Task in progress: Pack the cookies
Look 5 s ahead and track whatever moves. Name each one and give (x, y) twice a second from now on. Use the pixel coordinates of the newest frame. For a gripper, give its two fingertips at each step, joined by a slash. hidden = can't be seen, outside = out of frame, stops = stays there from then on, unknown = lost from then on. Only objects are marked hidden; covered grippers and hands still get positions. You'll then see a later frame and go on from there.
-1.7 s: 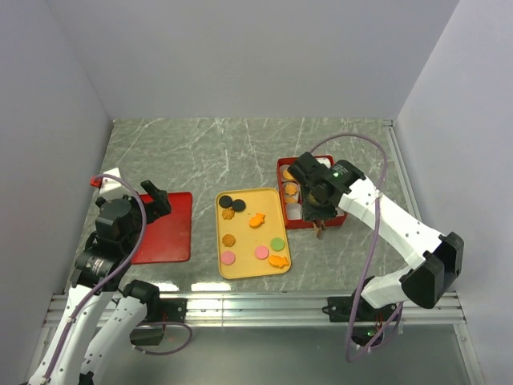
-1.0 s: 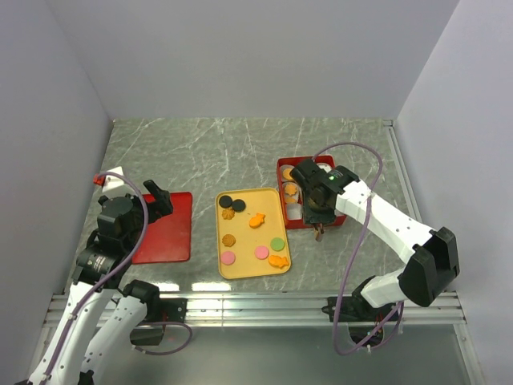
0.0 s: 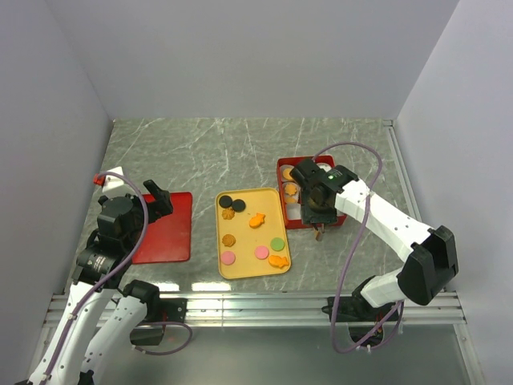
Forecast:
metal tongs: (318, 220) (315, 213) (297, 219) (271, 233) (267, 232) (267, 225) (268, 210) (289, 209) (312, 209) (335, 209) (305, 167)
orange fish-shaped cookie: (256, 221) (256, 221) (256, 221) (256, 221) hidden hidden hidden hidden hidden hidden (327, 205)
robot's right gripper: (311, 224)/(325, 224) (310, 214)/(324, 214) (279, 231)/(292, 229) (264, 243)/(278, 240) (259, 244)/(273, 240) (261, 245)/(272, 242) (263, 217)/(273, 215) (326, 214)/(337, 215) (328, 222)/(341, 223) (328, 217)/(343, 218) (290, 175)/(304, 175)

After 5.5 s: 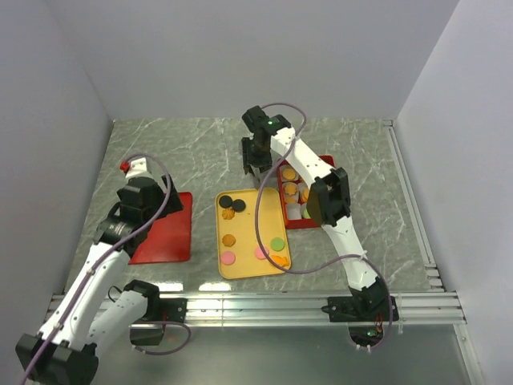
red box lid: (160, 228) (160, 228) (160, 228) (160, 228) (159, 229) (159, 216) (171, 166) (199, 119) (225, 102) (224, 94) (211, 81)
metal tongs: (256, 163) (254, 144) (243, 147) (237, 154) stops
robot's left gripper: (148, 206)/(177, 197) (158, 204)/(186, 195) (166, 206)/(192, 196) (170, 220)/(195, 211) (179, 226)/(186, 225) (184, 220)/(184, 220) (190, 146)/(190, 146) (217, 111)/(217, 111) (230, 104)/(230, 104) (227, 95)/(227, 95) (207, 79)/(207, 79)
robot's right gripper: (247, 173)/(258, 173) (249, 147)/(263, 152) (238, 151)/(255, 155) (245, 162)/(267, 165) (275, 144)/(302, 149) (279, 159)/(305, 162) (273, 130)/(288, 140) (255, 112)/(249, 129) (226, 105)/(215, 122) (230, 88)/(216, 104) (251, 50)/(223, 55)

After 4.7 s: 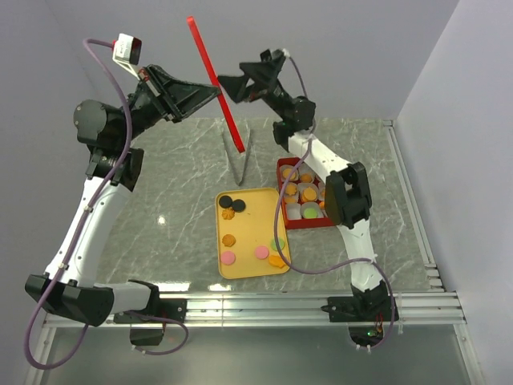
red box lid: (216, 87) (206, 76) (201, 71) (202, 69) (220, 76) (268, 100) (301, 124) (311, 148) (312, 168) (313, 172) (313, 178)
robot's left gripper: (218, 88)/(218, 88) (204, 75)/(204, 75) (197, 83)/(197, 83) (189, 87)/(189, 87) (183, 90)/(181, 90) (213, 87)/(205, 86) (235, 117)/(237, 110) (260, 145)/(266, 139) (259, 165)/(267, 159) (278, 173)/(286, 168) (276, 178)/(285, 173)
robot's right gripper: (238, 65)/(217, 77) (239, 66)/(217, 78) (226, 70)/(204, 83) (224, 59)/(208, 64) (238, 51)/(236, 52) (287, 70)/(286, 71) (332, 102)/(331, 103) (331, 134)/(330, 136) (325, 152)/(325, 153) (326, 162)/(326, 163) (328, 168)/(328, 170)

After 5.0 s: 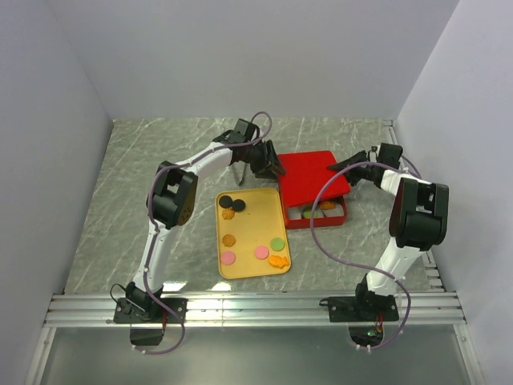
red box lid: (313, 178) (313, 185) (316, 189) (319, 191) (323, 192) (324, 192) (317, 192) (312, 192) stops
red cookie box with paper cups: (311, 193) (312, 193) (316, 197) (319, 198) (323, 199) (324, 199) (317, 199) (312, 199) stops
robot's left gripper: (276, 178)/(285, 174) (279, 184)/(288, 180) (283, 187)/(291, 183) (287, 191)/(295, 188) (287, 192)/(296, 189) (290, 193)/(299, 190) (285, 193)/(300, 189) (280, 197)/(299, 193) (279, 201)/(301, 196) (272, 188)/(295, 184) (268, 160)/(279, 157)
robot's right gripper: (328, 169)/(328, 171) (327, 177)/(331, 185) (332, 183)/(338, 193) (338, 180)/(353, 198) (351, 176)/(368, 192) (362, 197)/(364, 200) (344, 205)/(344, 205) (340, 200)/(340, 200) stops

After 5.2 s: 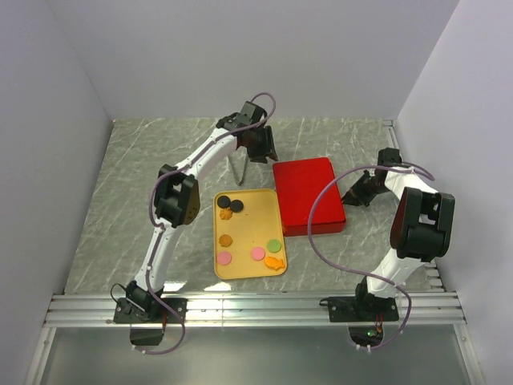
robot's left gripper: (266, 162)/(276, 159) (260, 165)/(271, 162) (269, 166)/(279, 163) (271, 168)/(283, 163) (250, 162)/(271, 154) (227, 158)/(250, 150) (194, 163)/(219, 155) (149, 176)/(177, 162) (137, 198)/(165, 188) (140, 193)/(166, 184) (144, 186)/(171, 181)
robot's right gripper: (341, 201)/(342, 202) (341, 208)/(342, 209) (341, 208)/(342, 209) (343, 210)/(343, 210) (348, 180)/(348, 180) (313, 213)/(313, 213) (318, 201)/(318, 201) (337, 146)/(346, 153) (350, 170)/(372, 177) (346, 190)/(368, 199) (347, 188)/(371, 195)

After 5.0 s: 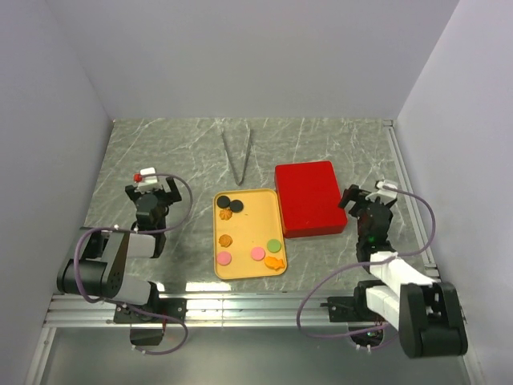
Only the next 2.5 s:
robot's right gripper: (347, 189)/(371, 196) (337, 185)/(361, 188) stops

